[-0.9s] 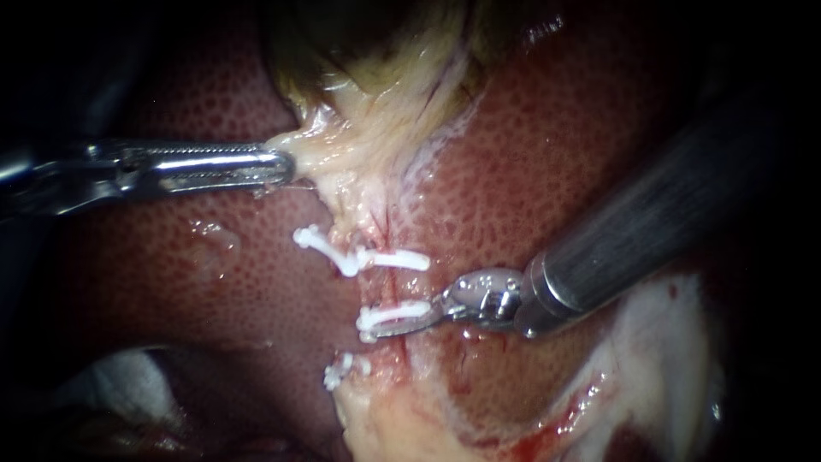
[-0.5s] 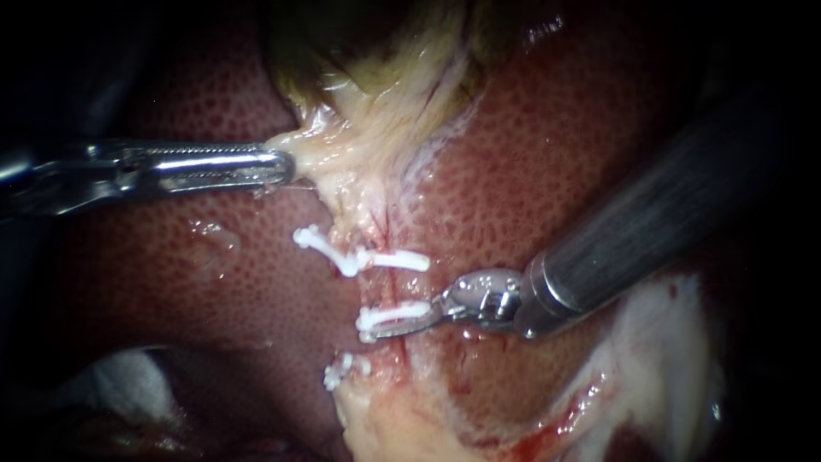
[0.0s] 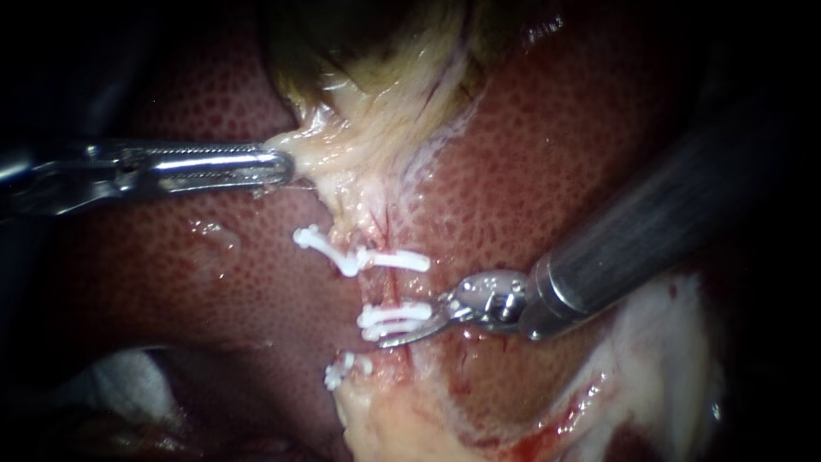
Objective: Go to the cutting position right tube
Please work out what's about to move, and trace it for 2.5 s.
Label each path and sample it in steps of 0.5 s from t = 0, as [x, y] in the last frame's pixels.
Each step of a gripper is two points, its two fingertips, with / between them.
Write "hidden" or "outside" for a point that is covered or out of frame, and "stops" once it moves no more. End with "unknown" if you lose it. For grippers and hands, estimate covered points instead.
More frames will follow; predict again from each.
thin reddish tube with white clips: [395, 290] [395, 290] [395, 290] [389, 294] [377, 298] [372, 299]
right gripper: [380, 344]/[390, 308] [412, 323]/[412, 275] [382, 323]/[390, 277] [367, 326]/[367, 276] [350, 334]/[350, 284] [328, 338]/[325, 291]

